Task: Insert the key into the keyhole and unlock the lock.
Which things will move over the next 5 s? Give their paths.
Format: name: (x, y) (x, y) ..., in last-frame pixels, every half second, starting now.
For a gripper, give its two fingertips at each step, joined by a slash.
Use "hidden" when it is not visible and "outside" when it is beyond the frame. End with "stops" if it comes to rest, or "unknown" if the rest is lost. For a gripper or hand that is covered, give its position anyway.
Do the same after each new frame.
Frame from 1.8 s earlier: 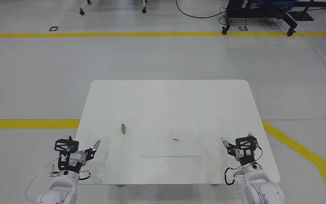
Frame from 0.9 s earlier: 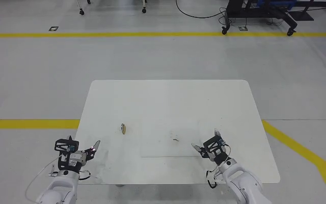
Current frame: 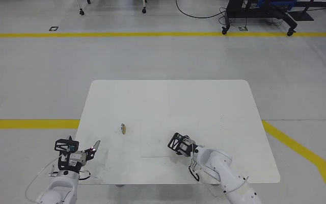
small silver key: hidden (176, 135) (179, 132) (178, 133) (177, 135) (177, 136) (168, 142) (166, 145) (165, 147) (166, 148) (166, 150)
robot's left gripper: (68, 138)/(101, 142) (68, 138)/(101, 142) (68, 138)/(101, 142) (68, 138)/(101, 142) (117, 135)/(140, 153) (131, 133)/(151, 153) (147, 138)/(154, 152) (160, 145)/(164, 151) (163, 145)/(166, 148) (165, 146)/(165, 147) (158, 152)/(158, 152)
robot's right gripper: (169, 145)/(176, 134) (174, 135)/(175, 135) (178, 130)/(178, 130) (181, 129)/(181, 129) (173, 136)/(173, 136) (178, 133)/(178, 132) (168, 137)/(168, 137) (167, 139)/(167, 139) (165, 142)/(165, 142) (166, 140)/(166, 140) (166, 149)/(166, 146)

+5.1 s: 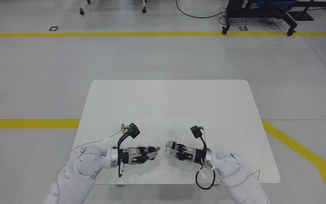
small silver key: (167, 150) (163, 157) (162, 161) (162, 161) (162, 160) (161, 162) (160, 163) (160, 160) (161, 148) stops
robot's left gripper: (158, 153)/(158, 153) (160, 164)/(160, 164) (161, 164)/(161, 164) (158, 160)/(158, 160) (157, 164)/(157, 164) (159, 169)/(159, 169) (159, 169)/(159, 169) (153, 157)/(160, 167) (152, 145)/(160, 155) (160, 146)/(162, 148) (160, 145)/(160, 145)
robot's right gripper: (165, 152)/(166, 147) (161, 161)/(161, 156) (160, 162)/(160, 162) (160, 163)/(160, 163) (162, 160)/(163, 155) (160, 164)/(161, 160) (159, 166)/(159, 166) (161, 160)/(161, 160) (164, 147)/(164, 147) stops

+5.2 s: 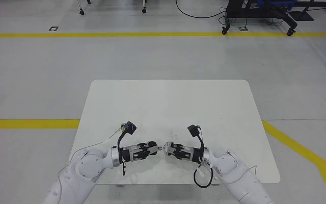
small silver key: (162, 148) (161, 150) (162, 148) (173, 134) (179, 126) (181, 122) stops
robot's left gripper: (159, 147)/(159, 147) (160, 151)/(160, 151) (159, 148)/(161, 150) (109, 131)/(131, 146) (98, 131)/(122, 138) (119, 121)/(130, 123) (127, 126)/(127, 126) (126, 129)/(128, 130) (122, 129)/(126, 130) (124, 131)/(124, 131) (121, 123)/(122, 124)
robot's right gripper: (163, 149)/(163, 148) (161, 152)/(161, 151) (161, 152)/(161, 152) (174, 134)/(174, 134) (181, 125)/(182, 124) stops

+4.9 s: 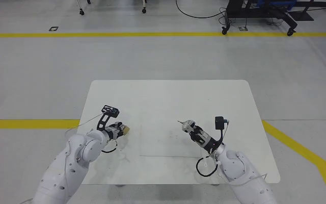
small silver key: (181, 122) (181, 122) (181, 122) (172, 121) (167, 125) (163, 133) (178, 123) (184, 118) (178, 123) (172, 128) (170, 128)
brass padlock: (125, 130) (132, 126) (142, 132) (153, 133) (157, 134) (157, 136) (153, 132) (149, 126) (153, 125) (156, 123) (155, 119)
robot's left gripper: (123, 126)/(123, 126) (131, 122)/(131, 122) (141, 128)/(141, 128) (153, 128)/(153, 128) (158, 129)/(158, 129) (160, 130)/(160, 130) (156, 128)/(156, 128) (154, 125)/(154, 125) (156, 123)/(156, 122) (158, 120)/(158, 120) (157, 115)/(157, 115)
robot's right gripper: (183, 123)/(183, 123) (183, 123)/(183, 123) (183, 124)/(183, 123) (173, 119)/(173, 119) (171, 123)/(171, 123) (163, 133)/(163, 132) (182, 123)/(182, 123) (192, 116)/(192, 116) (181, 123)/(181, 123) (173, 130)/(173, 130) (172, 128)/(172, 129)

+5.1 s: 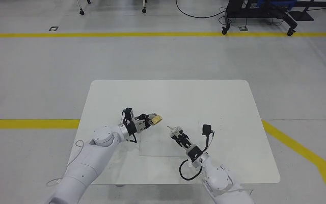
brass padlock: (155, 119) (160, 121) (160, 120) (162, 121) stops
robot's left gripper: (157, 115)/(157, 115) (162, 118)/(162, 118) (161, 117)/(161, 117) (162, 117)/(162, 117) (163, 118)/(163, 118) stops

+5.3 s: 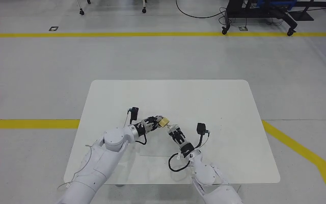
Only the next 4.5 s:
small silver key: (168, 126) (169, 125) (169, 124) (168, 121) (171, 125) (173, 127) (171, 125) (171, 125) (173, 128) (174, 129)
brass padlock: (162, 121) (163, 121) (163, 120) (161, 116) (165, 122) (168, 124) (166, 122) (166, 121) (168, 123) (169, 123)
robot's left gripper: (163, 118)/(163, 118) (165, 119)/(165, 119) (163, 117)/(163, 117) (160, 112)/(160, 112) (165, 120)/(165, 120) (169, 122)/(169, 122) (169, 120)/(169, 119) (167, 117)/(167, 117) (170, 119)/(170, 118) (171, 120)/(171, 119)
robot's right gripper: (170, 125)/(170, 126) (170, 126)/(170, 126) (170, 123)/(174, 129) (178, 121)/(177, 132) (178, 126)/(177, 126) (177, 126)/(177, 126) (176, 125)/(176, 125) (178, 126)/(173, 133) (181, 123)/(170, 139) (176, 125)/(170, 134)

